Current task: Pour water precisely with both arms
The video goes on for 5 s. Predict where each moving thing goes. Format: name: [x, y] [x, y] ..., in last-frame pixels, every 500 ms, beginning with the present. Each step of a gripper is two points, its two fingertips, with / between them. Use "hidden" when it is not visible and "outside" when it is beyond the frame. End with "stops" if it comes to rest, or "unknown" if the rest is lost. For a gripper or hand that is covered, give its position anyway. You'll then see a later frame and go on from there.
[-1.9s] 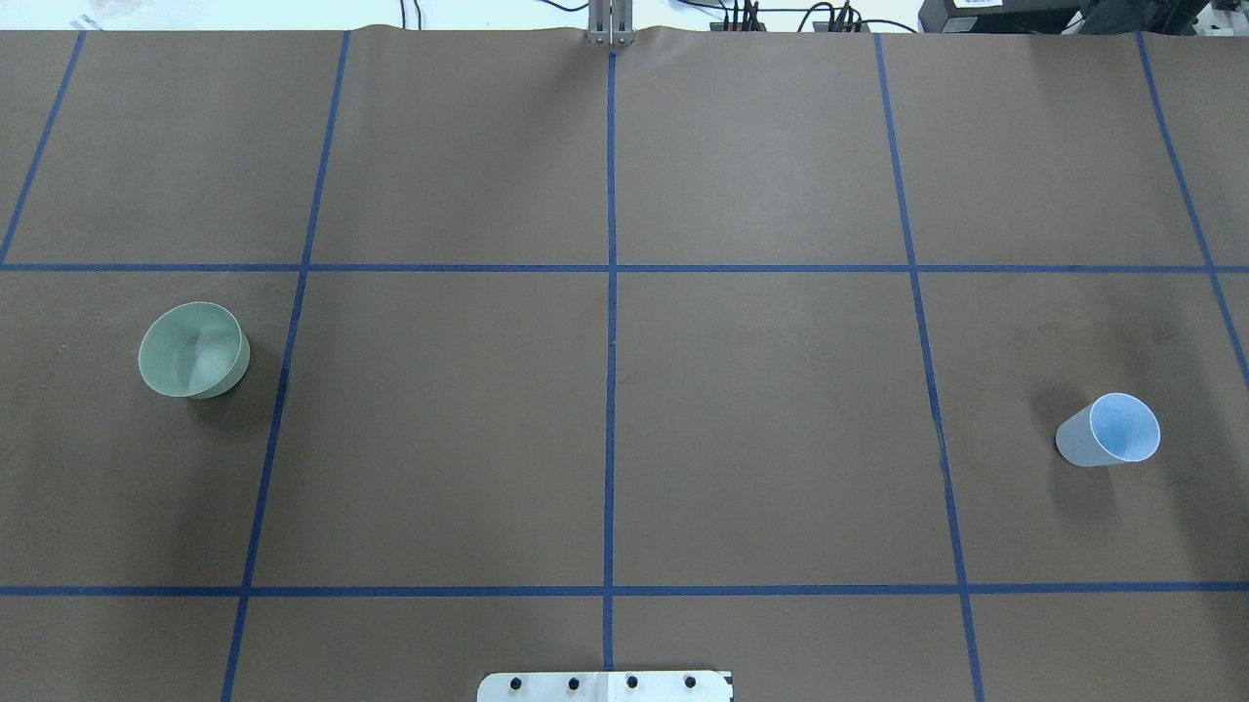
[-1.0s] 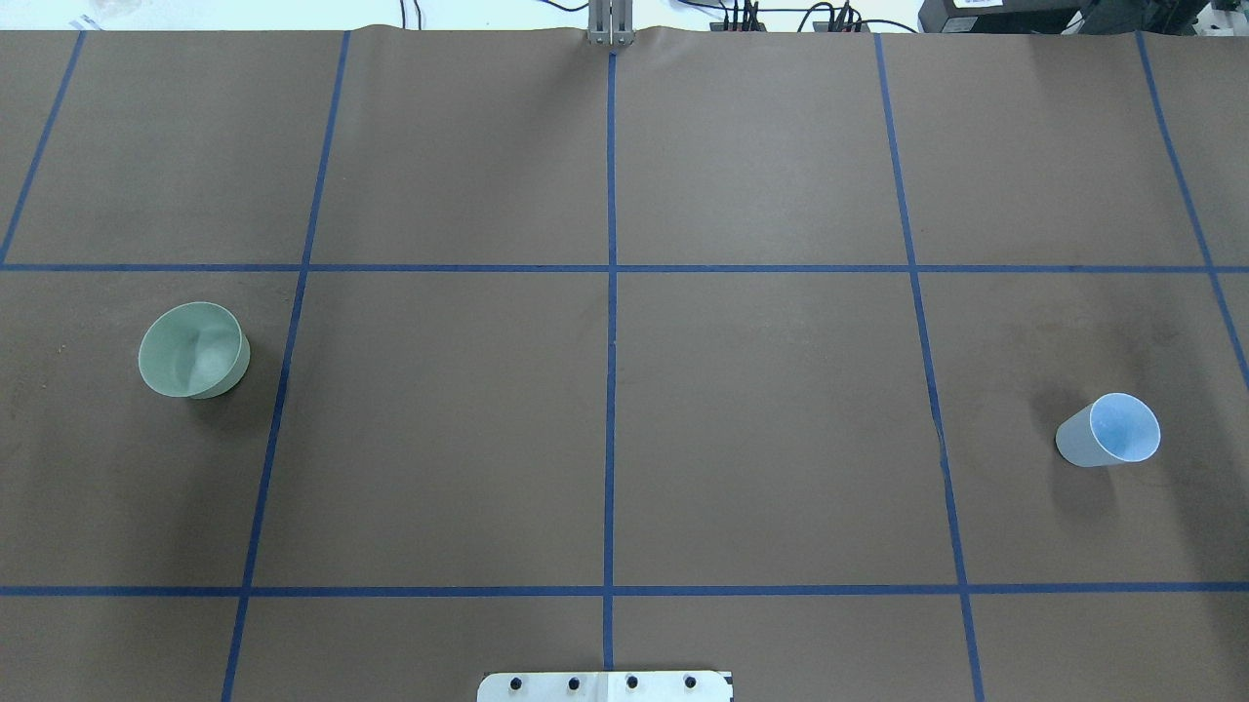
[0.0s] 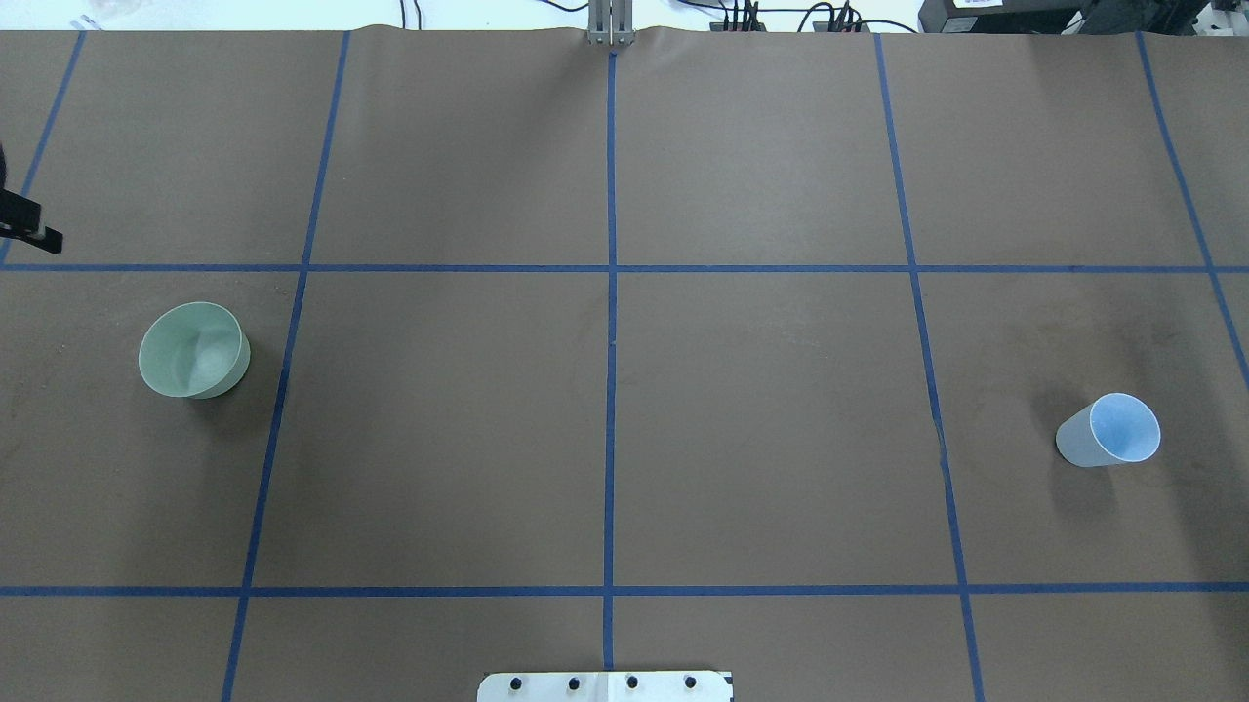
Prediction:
pale green bowl: [193, 351] [193, 351] [193, 351] [193, 351] [191, 353] [186, 341] [268, 263] [441, 256] [583, 298] [616, 307] [612, 310]
robot's left gripper: outside/[54, 249] [68, 337]/[142, 327] [86, 353]/[157, 344] [110, 367]/[179, 360] [142, 374]/[172, 371] [157, 369]/[159, 368] [174, 268]/[177, 267] [397, 284]/[400, 283] [563, 333]/[565, 331] [575, 332]/[578, 331] [553, 334]/[582, 316]

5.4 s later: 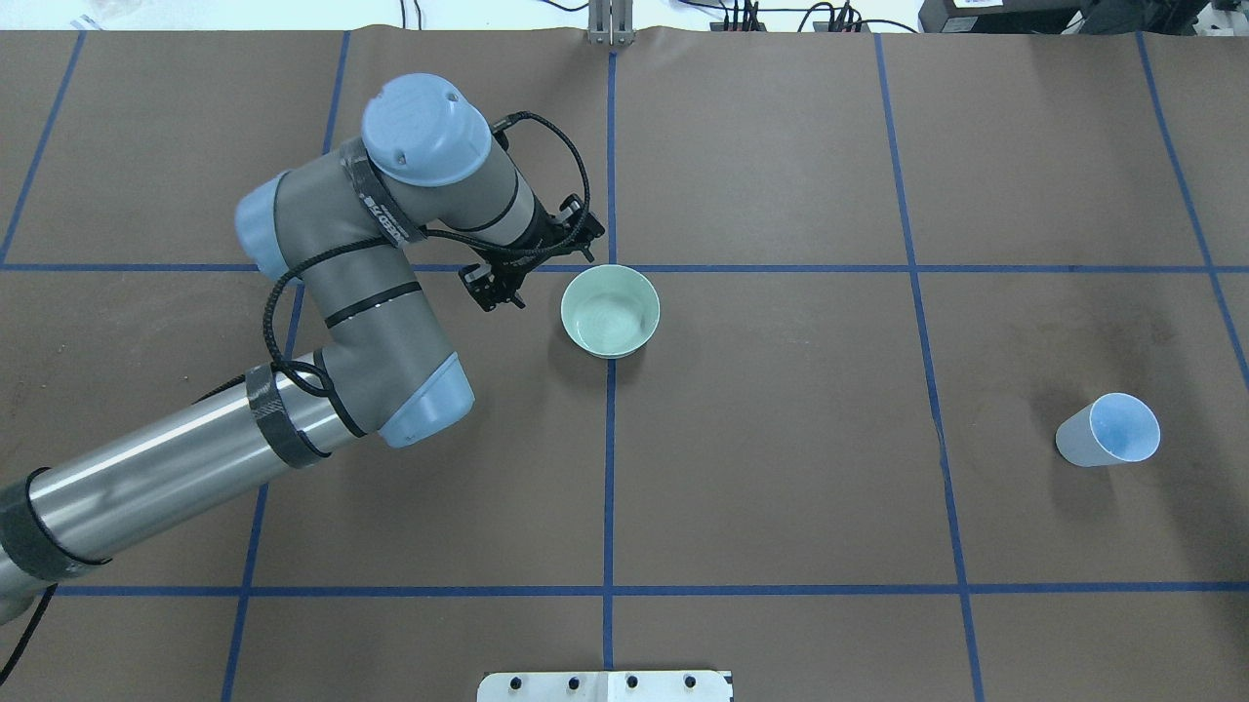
robot's left gripper: [522, 299]/[584, 258] [485, 284]/[548, 240] [462, 294]/[525, 250] [458, 298]/[521, 254] [459, 299]/[521, 255] [452, 306]/[514, 263] [447, 311]/[509, 269] stops
robot's right gripper: outside outside outside [1201, 365]/outside [1125, 405]/[1220, 424] [1104, 462]/[1199, 480] [1086, 476]/[1174, 492] [1077, 466]/[1162, 479] [1080, 457]/[1165, 469] [1073, 456]/[1156, 467] [1071, 453]/[1154, 463]

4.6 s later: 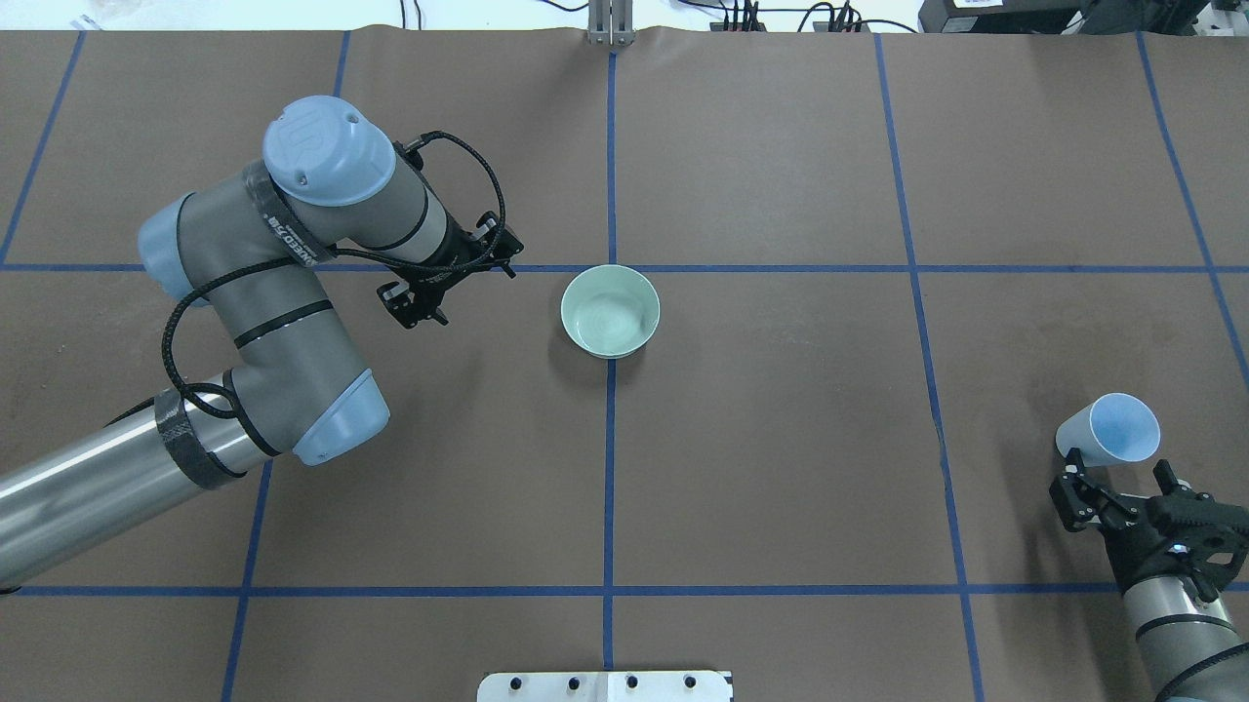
light blue cup: [1108, 431] [1108, 431] [1109, 431] [1112, 429] [1115, 428] [1118, 428] [1119, 424] [1112, 405] [1087, 352] [1000, 288] [885, 254]
robot's left gripper: [445, 314]/[507, 272] [445, 314]/[506, 273] [445, 314]/[506, 273] [443, 315]/[504, 273] [438, 319]/[499, 277] [437, 319]/[498, 278] [437, 319]/[497, 278] [437, 319]/[498, 278] [435, 310]/[498, 271] [363, 279]/[433, 251] [192, 231]/[268, 222]
robot's right gripper: [1073, 455]/[1156, 466] [1070, 452]/[1152, 462] [1067, 444]/[1149, 455] [1074, 433]/[1157, 445] [1074, 425]/[1156, 438] [1073, 423]/[1156, 436] [1069, 418]/[1148, 431] [1065, 401]/[1126, 410] [1041, 355]/[1103, 355] [953, 295]/[1010, 277] [818, 278]/[868, 252]

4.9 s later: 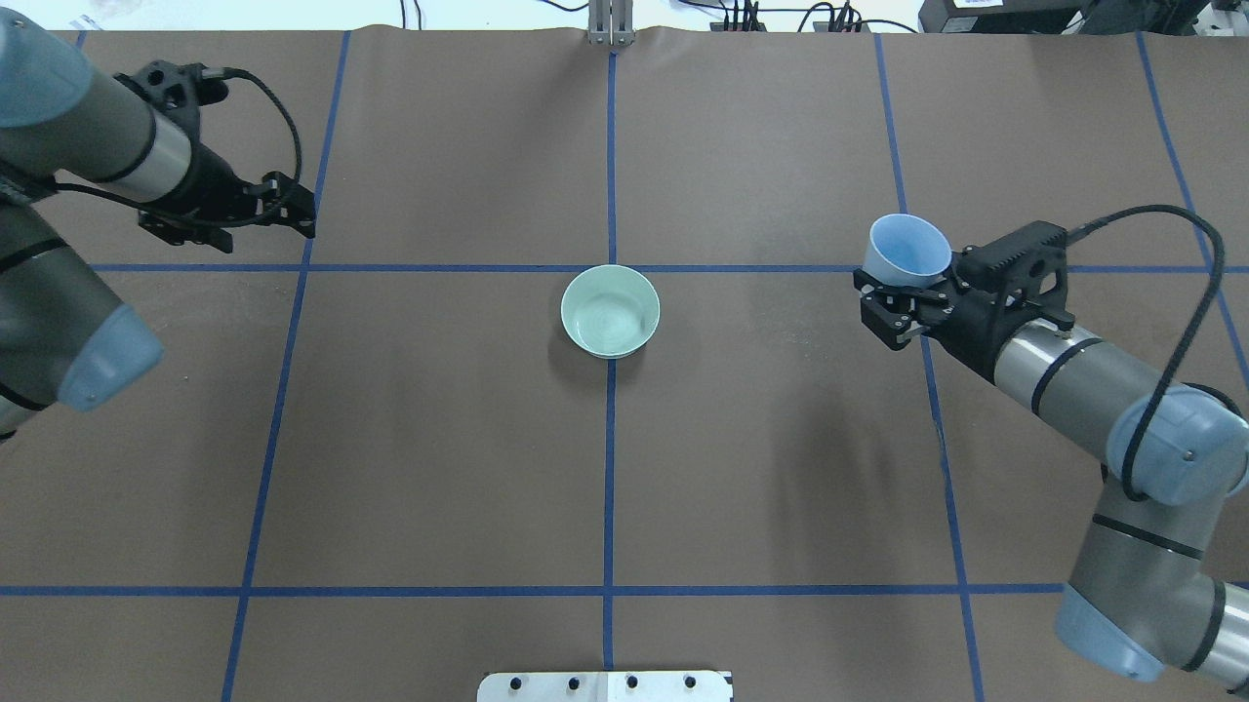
light blue cup: [906, 255] [807, 251] [709, 246] [664, 253] [662, 271] [658, 305] [654, 347] [651, 343] [648, 341] [642, 340] [636, 337]
robot's left gripper: [230, 242]/[305, 230] [108, 204]/[186, 201] [97, 207]/[175, 205] [97, 209]/[176, 207] [98, 210]/[176, 207] stops
robot's right gripper: [850, 277]/[902, 252] [696, 285]/[744, 252] [646, 280]/[695, 245] [634, 282]/[683, 247] [637, 312]/[683, 277] [636, 353]/[679, 317] [635, 374]/[677, 338] [631, 372]/[674, 337] [627, 365]/[670, 331] [621, 367]/[664, 332] [617, 363]/[659, 326]

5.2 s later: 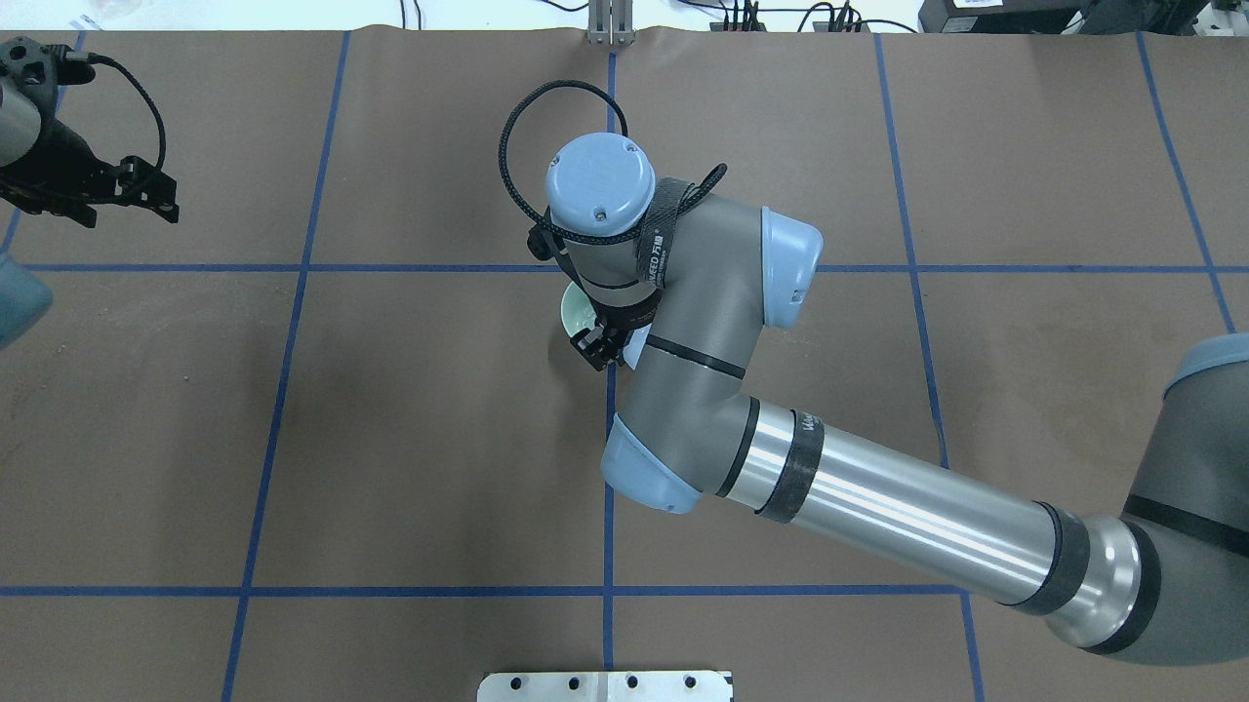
light blue cup: [634, 335] hidden hidden hidden hidden [693, 220] [821, 197] [975, 170] [1122, 228] [1119, 327] [1080, 377]
robot's right gripper: [619, 363]/[660, 326] [628, 366]/[669, 327] [637, 370]/[676, 329] [618, 356]/[656, 315] [612, 322]/[653, 285] [658, 250]/[708, 212] [790, 195]/[857, 176] [945, 174]/[1017, 177] [1069, 230]/[1140, 250] [1067, 321]/[1131, 342] [1017, 381]/[1078, 398]

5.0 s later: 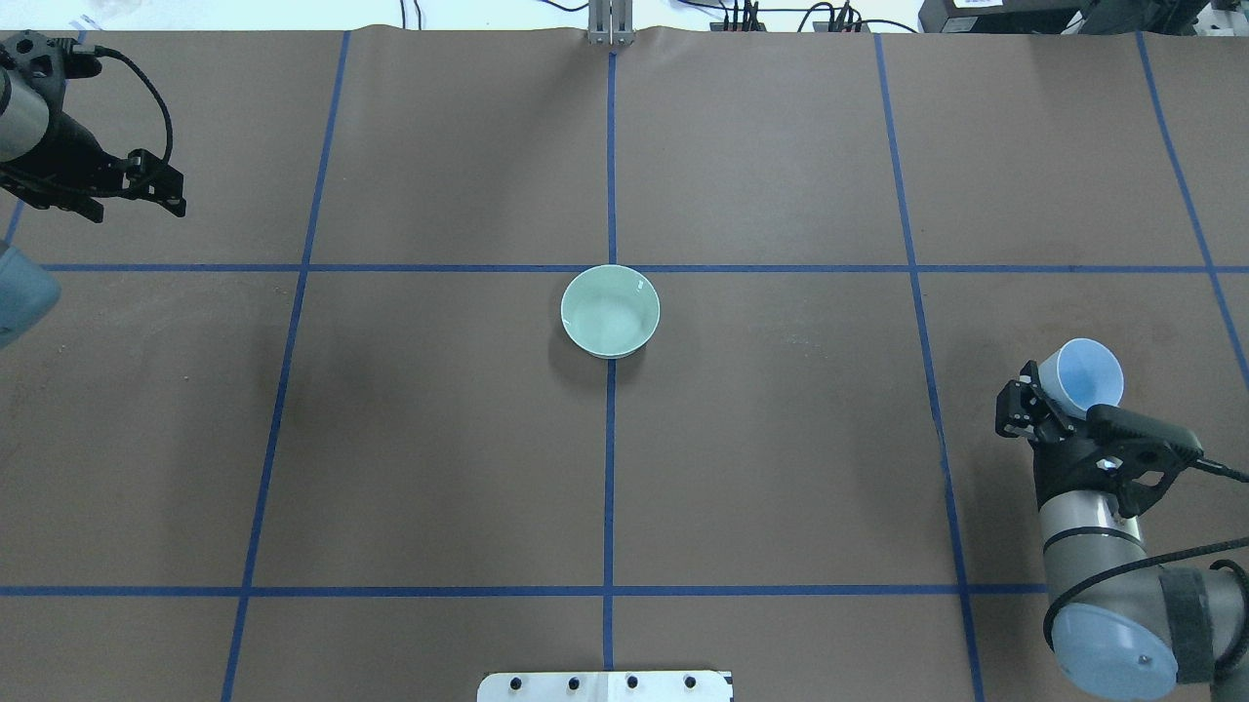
light blue cup: [1077, 380] [1062, 395] [1046, 410] [1030, 425] [1026, 429] [1022, 431] [1014, 436] stops
robot's right gripper: [1015, 383]/[1075, 400] [995, 405]/[1054, 418] [991, 413]/[1050, 423] [986, 415]/[1045, 425] [978, 415]/[1049, 426] [972, 417]/[1050, 428] [960, 434]/[1038, 443] [962, 442]/[1040, 451] [965, 450]/[1044, 457] [969, 468]/[1049, 471] [991, 466]/[1074, 468]

